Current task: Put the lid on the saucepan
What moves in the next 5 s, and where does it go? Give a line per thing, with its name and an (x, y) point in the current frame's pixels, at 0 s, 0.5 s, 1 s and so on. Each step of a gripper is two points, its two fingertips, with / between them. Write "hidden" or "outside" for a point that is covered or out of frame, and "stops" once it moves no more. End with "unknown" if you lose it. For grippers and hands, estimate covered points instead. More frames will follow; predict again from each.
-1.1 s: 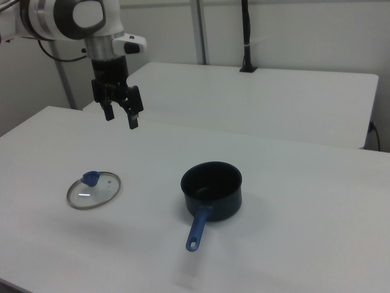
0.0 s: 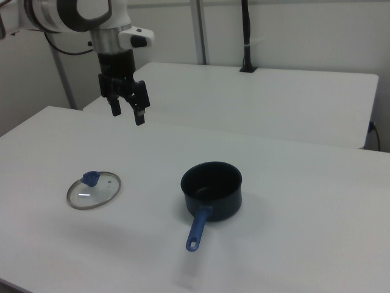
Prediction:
glass lid with blue knob: (94, 190) (94, 190) (94, 190) (94, 190) (94, 190) (94, 190) (93, 190) (93, 189) (93, 188) (122, 181) (153, 173)
gripper: (141, 124)/(119, 116) (141, 126)/(119, 118) (133, 134)/(110, 128) (118, 142)/(93, 139) (110, 155)/(85, 154) (101, 171)/(76, 171) (100, 179)/(77, 179) (97, 183)/(81, 183) (98, 181)/(82, 180) (108, 162)/(92, 161) (148, 149)/(133, 146)

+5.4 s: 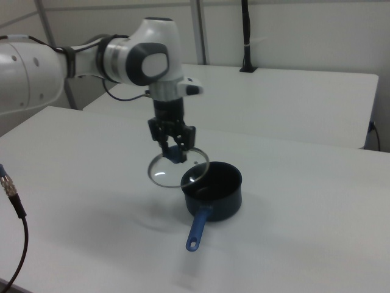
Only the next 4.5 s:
glass lid with blue knob: (179, 167) (203, 174) (210, 176) (211, 177) (211, 178) (209, 181) (208, 183) stops
dark saucepan with blue handle: (211, 196) (211, 196) (211, 196) (211, 196) (210, 196) (209, 198) (207, 201) stops
gripper: (183, 161)/(167, 156) (212, 171)/(196, 165) (214, 171)/(198, 165) (216, 173)/(201, 167) (216, 174)/(201, 168) (212, 179)/(197, 172) (211, 182)/(195, 174) (214, 179)/(192, 167) (158, 136)/(133, 127) (135, 132)/(109, 124)

